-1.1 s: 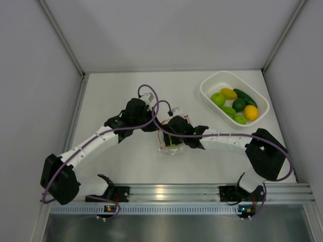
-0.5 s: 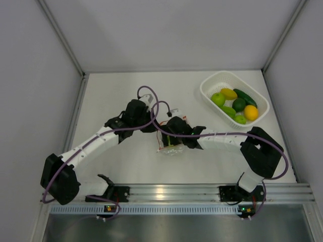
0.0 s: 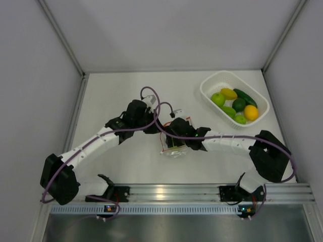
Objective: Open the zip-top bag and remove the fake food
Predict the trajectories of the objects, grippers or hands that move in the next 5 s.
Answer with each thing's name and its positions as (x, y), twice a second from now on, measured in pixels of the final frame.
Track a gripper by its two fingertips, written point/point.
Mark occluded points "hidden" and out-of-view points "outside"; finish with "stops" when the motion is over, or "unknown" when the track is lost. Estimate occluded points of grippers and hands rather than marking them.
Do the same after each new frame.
clear zip-top bag with orange zipper: (176, 139) (177, 137) (176, 138) (175, 135) (174, 132) (160, 125) (145, 117) (133, 111) (133, 109) (139, 113) (142, 115)
green apple: (175, 143) (176, 138) (173, 133) (181, 114) (189, 95) (205, 93) (222, 92) (235, 91) (229, 93) stops
yellow starfruit: (229, 94) (229, 94) (229, 94) (229, 94) (229, 94) (227, 93) (224, 92) (222, 91) (216, 89) stops
robot's left gripper: (164, 129)/(164, 129) (167, 129)/(167, 129) (165, 126)/(165, 126) (165, 126)/(165, 126) (160, 125)/(160, 125) (151, 122)/(151, 122) (142, 119)/(142, 119) (122, 106)/(122, 106) (129, 100)/(129, 100) (143, 103)/(154, 102) (114, 107)/(134, 105)
robot's right gripper: (168, 141)/(180, 138) (168, 136)/(181, 131) (167, 133)/(179, 127) (165, 123)/(177, 117) (184, 93)/(198, 90) (235, 83)/(249, 88) (238, 85)/(250, 89) (231, 78)/(247, 84) (219, 92)/(237, 96) (227, 105)/(247, 109) (243, 115)/(266, 118)

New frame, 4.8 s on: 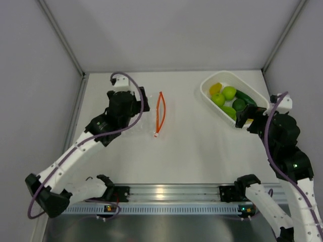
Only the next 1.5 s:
robot's left gripper: (127, 101)/(146, 99) (92, 119)/(113, 118) (89, 126)/(109, 124) (91, 126)/(111, 124)
robot's right gripper: (238, 112)/(260, 115) (252, 124)/(276, 126) (245, 125)/(269, 127) (241, 121)/(264, 123)

